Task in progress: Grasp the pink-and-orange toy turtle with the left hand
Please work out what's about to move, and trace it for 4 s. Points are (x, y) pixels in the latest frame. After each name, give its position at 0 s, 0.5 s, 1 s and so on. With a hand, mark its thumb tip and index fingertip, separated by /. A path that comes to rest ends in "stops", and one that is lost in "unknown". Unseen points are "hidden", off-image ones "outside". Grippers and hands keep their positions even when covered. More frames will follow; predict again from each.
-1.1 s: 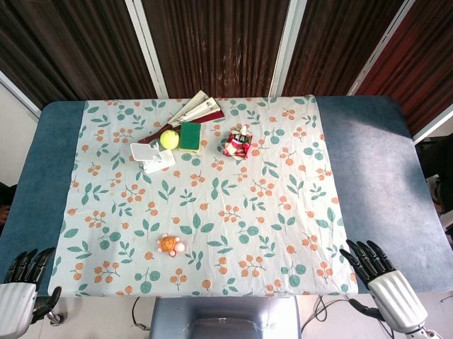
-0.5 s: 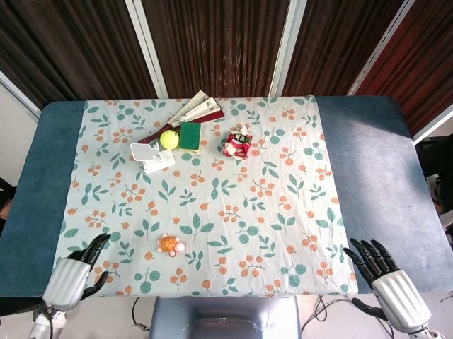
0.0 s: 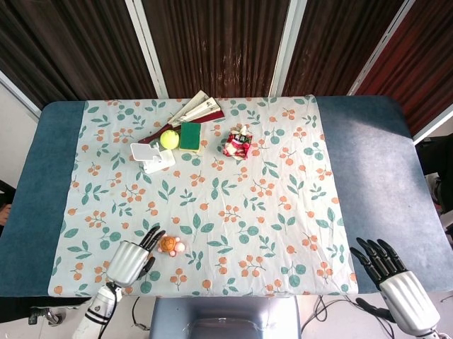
left robot hand: (154, 258)/(165, 231) (163, 254)/(173, 234) (166, 254)/(172, 239) (164, 251)/(171, 236) (165, 252)/(175, 232) (174, 253)/(182, 238) stops

